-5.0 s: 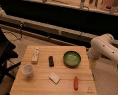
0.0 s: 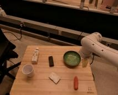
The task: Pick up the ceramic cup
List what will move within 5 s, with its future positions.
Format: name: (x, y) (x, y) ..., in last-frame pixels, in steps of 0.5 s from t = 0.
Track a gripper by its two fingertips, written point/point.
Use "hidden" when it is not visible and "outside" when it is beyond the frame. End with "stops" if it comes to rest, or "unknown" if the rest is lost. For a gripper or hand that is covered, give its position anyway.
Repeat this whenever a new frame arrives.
robot's right gripper: (84, 67)/(79, 54) (83, 66)/(78, 54) (81, 66)/(77, 53) (80, 65)/(75, 53) (77, 65)/(73, 52) (76, 64)/(71, 52) (74, 64)/(69, 51) (71, 63)/(66, 51) (69, 63)/(63, 50) (67, 62)/(61, 50) (64, 62)/(59, 50)

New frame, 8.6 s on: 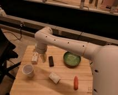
robot's right gripper: (44, 63)/(35, 53) (44, 64)/(34, 55) (42, 65)/(31, 57) (41, 68)/(28, 62) (41, 71)/(28, 66) (40, 73)/(27, 68) (41, 72)/(28, 68) (41, 72)/(29, 67) stops

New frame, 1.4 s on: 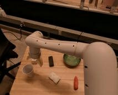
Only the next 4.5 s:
robot's right gripper: (41, 67)/(29, 61) (41, 71)/(28, 66) (40, 73)/(27, 68) (41, 72)/(28, 67) (41, 72)/(29, 67) (42, 72)/(29, 68) (42, 72)/(29, 67) stops

